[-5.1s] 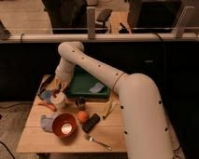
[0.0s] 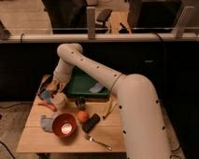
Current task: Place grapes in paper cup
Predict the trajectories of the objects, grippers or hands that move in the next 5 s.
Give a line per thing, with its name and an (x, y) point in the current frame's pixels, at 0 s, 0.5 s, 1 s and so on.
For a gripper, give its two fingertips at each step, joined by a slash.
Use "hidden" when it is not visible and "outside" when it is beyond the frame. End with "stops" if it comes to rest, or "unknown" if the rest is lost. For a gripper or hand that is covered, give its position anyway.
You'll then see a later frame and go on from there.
dark red grapes: (55, 93) (55, 93) (55, 93) (55, 93) (54, 93) (54, 93) (54, 92) (61, 102) (70, 107) (75, 106) (75, 106)
white paper cup: (60, 101) (60, 101) (60, 101) (59, 100) (59, 100) (60, 100) (60, 101) (61, 104) (62, 106) stops
robot's right gripper: (56, 91)/(54, 90) (56, 91)/(54, 90) (56, 91)/(54, 90) (56, 91)/(55, 90) (54, 90)/(53, 90) (56, 91)/(51, 90) (62, 93)/(42, 90) (63, 94)/(40, 90) stops

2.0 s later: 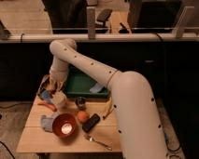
dark red grapes: (54, 93) (54, 93) (54, 92) (61, 102) (70, 107) (75, 106) stops
white paper cup: (59, 100) (60, 100) (60, 101) (61, 104) (62, 106) stops
robot's right gripper: (54, 90)/(53, 90) (56, 91)/(51, 90) (62, 93)/(42, 90) (63, 94)/(40, 90) stops

